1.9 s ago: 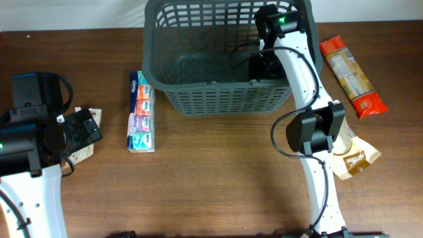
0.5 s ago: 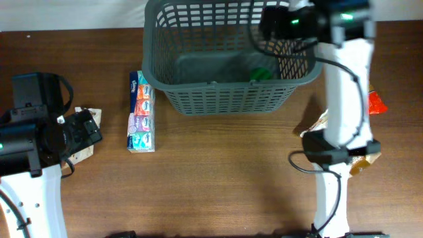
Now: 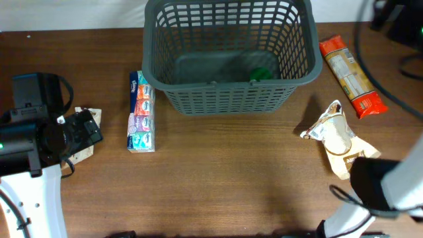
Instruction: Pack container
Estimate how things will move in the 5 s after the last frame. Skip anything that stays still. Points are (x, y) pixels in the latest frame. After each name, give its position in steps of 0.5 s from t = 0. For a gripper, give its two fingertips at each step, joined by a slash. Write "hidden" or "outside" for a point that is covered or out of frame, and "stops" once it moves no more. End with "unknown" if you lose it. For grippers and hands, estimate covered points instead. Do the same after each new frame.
robot's right gripper: (382, 4)/outside (397, 60)/outside (376, 113)/(411, 138) (375, 104)/(413, 120) (358, 101)/(395, 102) (344, 121)/(374, 120) (341, 115)/(370, 114) (350, 114)/(382, 112) (346, 119)/(374, 110) (337, 149)/(361, 138) (328, 142)/(351, 132)

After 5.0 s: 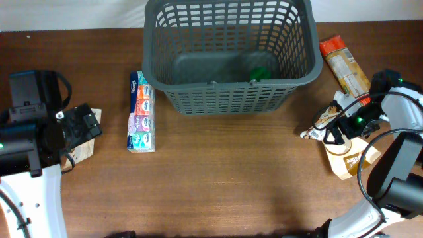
tan and brown pouch: (342, 141) (342, 141) (341, 141) (340, 141) (340, 141) (340, 140) (342, 136) (349, 118) (384, 56) (354, 1) (238, 11)
robot's right gripper: (328, 141)/(351, 132) (326, 147)/(348, 137) (330, 151)/(354, 140) (328, 150)/(352, 140) (327, 147)/(350, 138) (327, 148)/(345, 142) (336, 142)/(336, 142) (343, 126)/(343, 126) (380, 57)/(380, 57) outside outside

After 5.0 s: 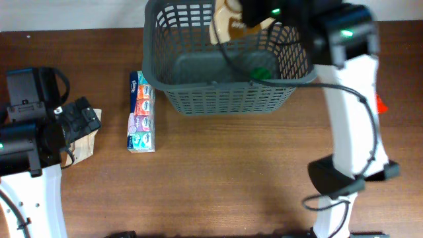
tan and brown pouch: (238, 11) (233, 32) (237, 57) (237, 67) stops
robot's right gripper: outside (227, 27)/(227, 27) (233, 56)/(236, 55) (223, 68)/(251, 56) (223, 47)/(253, 35) outside (407, 12)/outside (386, 26)/outside (364, 41)/(400, 38) (353, 62)/(384, 60) (348, 75)/(378, 72)

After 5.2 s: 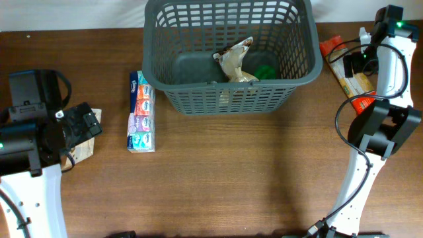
orange-ended spaghetti packet: (352, 77) (352, 77) (351, 77) (351, 77) (351, 77) (351, 76) (354, 73) (362, 56) (371, 32) (367, 11) (304, 4)
robot's right gripper: (349, 76)/(379, 73) (354, 83)/(384, 79) (348, 91)/(376, 87) (346, 92)/(374, 89) (345, 90)/(372, 88) (345, 90)/(371, 88) (356, 88)/(358, 88) (356, 87)/(358, 87) (363, 53)/(365, 54) (371, 1)/(373, 1) outside

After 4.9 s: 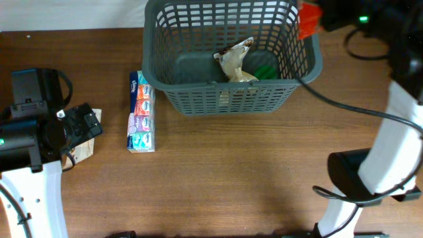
orange-ended spaghetti packet: (312, 2) (256, 20) (233, 32) (232, 40) (232, 51) (229, 72) stops
robot's left gripper: (49, 145)/(89, 125) (49, 145)/(89, 125) (49, 145)/(89, 125) (49, 145)/(90, 125) (49, 146)/(90, 125) (49, 145)/(89, 125) (49, 145)/(89, 125) (49, 145)/(89, 125) (49, 144)/(89, 124) (61, 139)/(101, 121) (82, 116)/(119, 108)
robot's right gripper: outside (252, 21)/(253, 20) (250, 52)/(251, 50) (251, 55)/(252, 54) (249, 69)/(252, 65) (241, 76)/(258, 53) (261, 14)/outside (402, 0)/outside (409, 47)/outside (381, 61)/(419, 73) (381, 61)/(419, 73)

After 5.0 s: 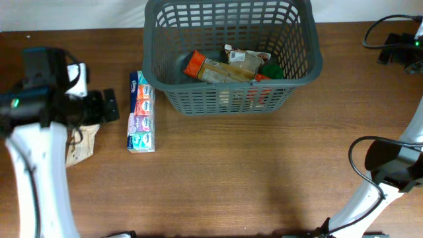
multicoloured tissue multipack: (141, 112) (141, 112) (141, 112) (141, 112) (141, 112) (131, 101) (112, 82) (93, 49) (130, 22) (179, 21) (211, 31)
robot's left gripper: (79, 117)/(117, 108) (110, 108)/(140, 104) (123, 115)/(152, 111) (129, 115)/(159, 113) (131, 120)/(160, 118) (143, 118)/(147, 118) (128, 116)/(134, 114) (92, 51)/(99, 49) (136, 13)/(145, 16) (181, 5)/(188, 10) (211, 31)/(215, 35)

